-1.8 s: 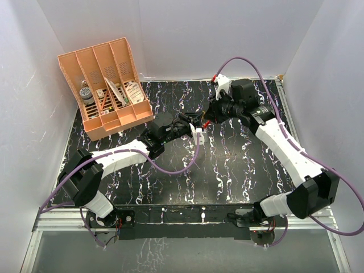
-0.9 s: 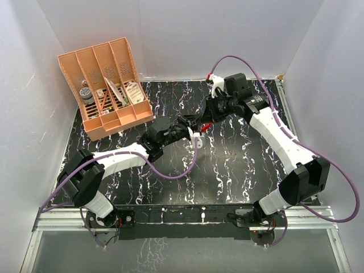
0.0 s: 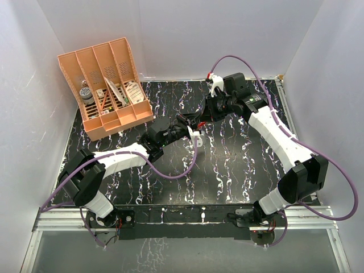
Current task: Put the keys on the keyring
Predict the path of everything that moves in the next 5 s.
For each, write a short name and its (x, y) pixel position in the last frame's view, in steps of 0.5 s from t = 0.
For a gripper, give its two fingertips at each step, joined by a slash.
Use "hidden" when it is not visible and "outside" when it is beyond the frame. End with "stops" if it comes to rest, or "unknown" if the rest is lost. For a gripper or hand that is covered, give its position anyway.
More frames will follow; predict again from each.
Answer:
metal keyring with red tag: (204, 121) (202, 118) (203, 115) (205, 113) (206, 111) (206, 111) (206, 110) (206, 111) (206, 111) (206, 110) (205, 108)
robot's right gripper: (200, 120)/(200, 120) (197, 121)/(203, 119) (205, 117)/(213, 115) (211, 116)/(216, 114) (208, 119)/(212, 117) (205, 115)/(209, 113) (202, 116)/(206, 113) (201, 114)/(204, 112) (200, 113)/(204, 111) (201, 111)/(203, 109) (202, 109)/(202, 109)

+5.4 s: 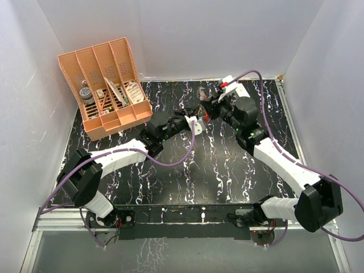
robot's right gripper: (200, 101)/(201, 101) (201, 102)/(201, 102) (203, 108)/(203, 108) stops

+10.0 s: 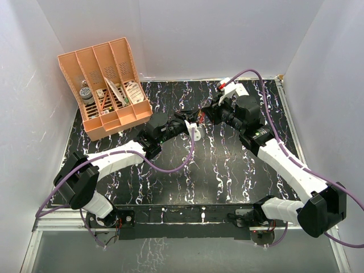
robot's right gripper: (202, 108)/(202, 108) (201, 107)/(202, 107) (201, 108)/(202, 108) (201, 111)/(202, 111) (200, 112)/(200, 111) (198, 116)/(201, 114) (207, 113)/(212, 110) (208, 120)/(212, 118) (206, 120)/(211, 117) (204, 116)/(208, 113) (202, 118)/(205, 116)

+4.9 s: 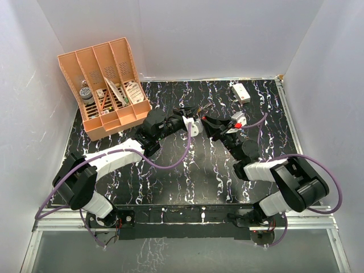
robot's right gripper: (202, 118)/(205, 116) (201, 118)/(205, 115) (199, 120)/(209, 113) (206, 115)/(212, 112) (202, 115)/(207, 111) (201, 112)/(205, 109) (201, 110)/(203, 109) (201, 110)/(201, 109) (201, 106)/(202, 105) stops

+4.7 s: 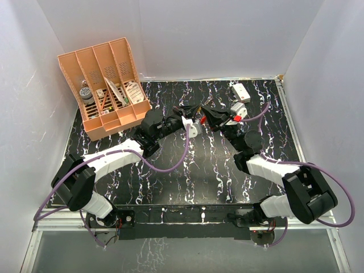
metal keyring with red tag: (205, 113) (205, 115) (201, 112) (201, 111) (203, 116) (200, 118) (197, 120) (197, 120) (198, 117) (197, 120) (192, 119)
robot's left gripper: (199, 105)/(200, 106) (200, 104)/(200, 105) (198, 103)/(199, 104) (198, 101)/(199, 102) (197, 107)/(197, 108) (197, 116)/(197, 117) (196, 119)/(196, 120) (197, 114)/(197, 115) stops
robot's right gripper: (202, 106)/(202, 106) (201, 108)/(201, 108) (197, 106)/(197, 106) (197, 104)/(198, 104) (196, 111)/(197, 111) (196, 120)/(196, 120) (195, 123)/(195, 123) (197, 116)/(202, 114) (205, 118)/(210, 115) (204, 117)/(208, 114) (201, 116)/(205, 113)

